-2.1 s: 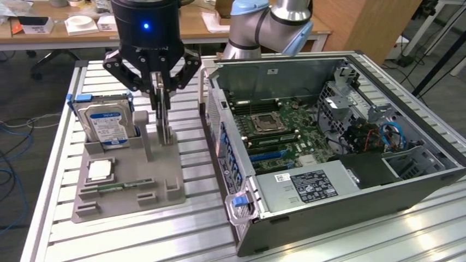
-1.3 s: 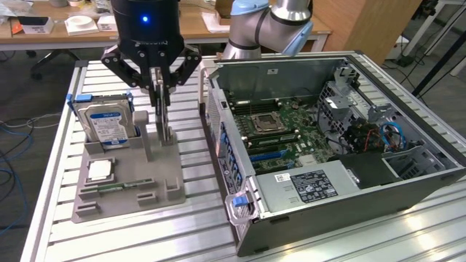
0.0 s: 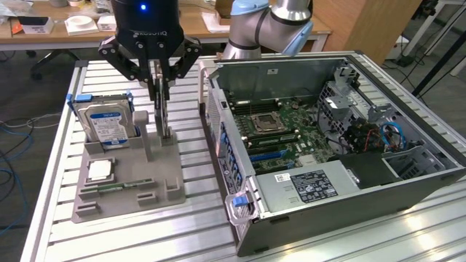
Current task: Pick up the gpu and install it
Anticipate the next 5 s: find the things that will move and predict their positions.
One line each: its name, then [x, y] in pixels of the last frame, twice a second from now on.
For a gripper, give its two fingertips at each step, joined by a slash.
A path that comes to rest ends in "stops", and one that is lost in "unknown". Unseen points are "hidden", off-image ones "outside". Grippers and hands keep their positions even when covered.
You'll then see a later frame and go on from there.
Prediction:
slim graphics card: [159, 98] [159, 96] [159, 94] [159, 92] [158, 89] [158, 87] [157, 84] [157, 82] [156, 80] stops
gripper: [165, 98]/[155, 99] [165, 96]/[155, 97] [165, 95]/[154, 95] [165, 93]/[154, 93] [164, 91]/[154, 91] [164, 89]/[153, 89] [164, 87]/[153, 87] [164, 85]/[153, 85] stops

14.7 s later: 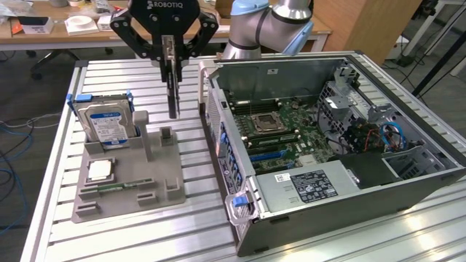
slim graphics card: [172, 77] [173, 77] [174, 77] [175, 77] [177, 77] [178, 77] [180, 77] [181, 77] stops
gripper: [177, 80]/[166, 81] [179, 80]/[168, 81] [180, 80]/[169, 81] [181, 80]/[170, 80] [182, 80]/[171, 80] [183, 80]/[173, 80] [185, 80]/[174, 80] [185, 80]/[175, 80] stops

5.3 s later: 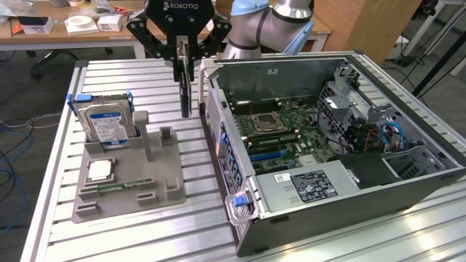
slim graphics card: [185, 77] [186, 77] [188, 77] [189, 77] [191, 77] [192, 77] [194, 77] [195, 77] [196, 77] stops
gripper: [189, 80]/[178, 80] [190, 80]/[180, 80] [192, 80]/[181, 80] [193, 80]/[183, 80] [194, 80]/[184, 80] [195, 80]/[185, 80] [196, 80]/[186, 80] [198, 80]/[187, 80] [199, 80]/[189, 80] stops

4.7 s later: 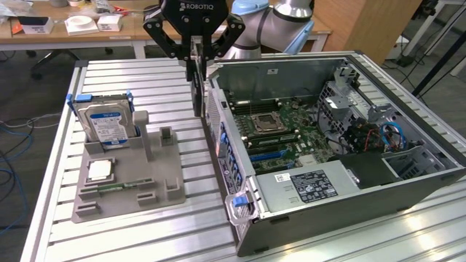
slim graphics card: [198, 76] [199, 76] [201, 76] [202, 76] [203, 76] [205, 76] [206, 76] [208, 76] [209, 76] stops
gripper: [201, 80]/[190, 80] [202, 80]/[191, 80] [203, 80]/[193, 80] [204, 79]/[194, 80] [205, 79]/[195, 80] [207, 79]/[196, 80] [208, 79]/[198, 80] [209, 79]/[199, 80] stops

